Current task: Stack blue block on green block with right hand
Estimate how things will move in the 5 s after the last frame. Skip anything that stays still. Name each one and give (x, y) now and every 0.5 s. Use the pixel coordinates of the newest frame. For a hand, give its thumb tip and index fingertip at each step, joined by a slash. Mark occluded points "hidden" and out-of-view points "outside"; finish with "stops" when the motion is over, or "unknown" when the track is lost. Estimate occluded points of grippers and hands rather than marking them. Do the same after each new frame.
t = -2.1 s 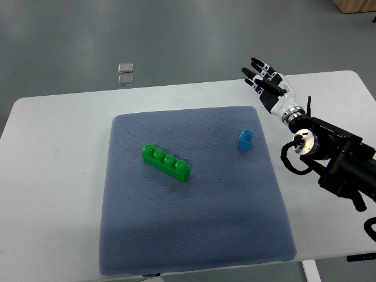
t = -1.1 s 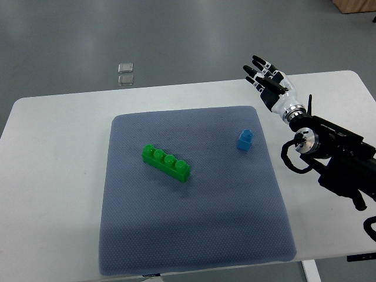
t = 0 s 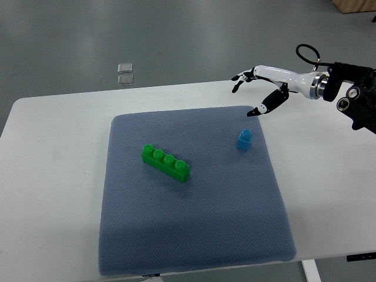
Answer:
small blue block: (245, 140) (245, 140) (245, 140) (245, 140) (245, 140) (245, 140) (245, 140) (244, 140) (242, 137) (218, 131) (186, 137)
white and black robot hand: (247, 115)/(233, 92) (256, 136)/(233, 123) (261, 139)/(239, 129) (263, 140)/(241, 130) (258, 144)/(236, 134) (254, 146)/(231, 136) (251, 144)/(231, 136) (248, 143)/(233, 138) (246, 140)/(232, 136) (223, 133)/(209, 131) (191, 139)/(175, 138)

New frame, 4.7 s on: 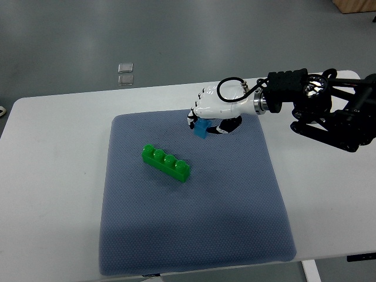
small blue block: (202, 127) (174, 144) (171, 149) (167, 153) (167, 153) (167, 154) (167, 156) (167, 158) (166, 160) (168, 158) (169, 157)
white and black robot hand: (207, 130)/(192, 128) (180, 145)/(163, 145) (176, 150)/(160, 150) (172, 156)/(157, 156) (172, 156)/(157, 155) (172, 157)/(157, 157) (172, 158)/(157, 158) (172, 161)/(157, 161) (170, 164)/(155, 164) (173, 162)/(154, 162) (179, 158)/(153, 154)

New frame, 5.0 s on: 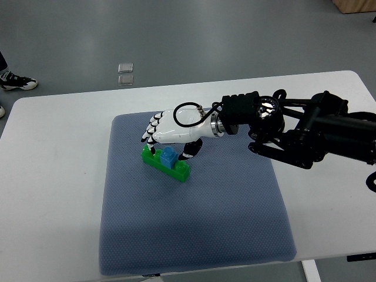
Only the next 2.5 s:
white and black robot hand: (179, 158)/(153, 154) (187, 145)/(160, 139) (203, 92)/(185, 71) (231, 65)/(232, 39) (244, 69)/(240, 52) (254, 72)/(246, 62)

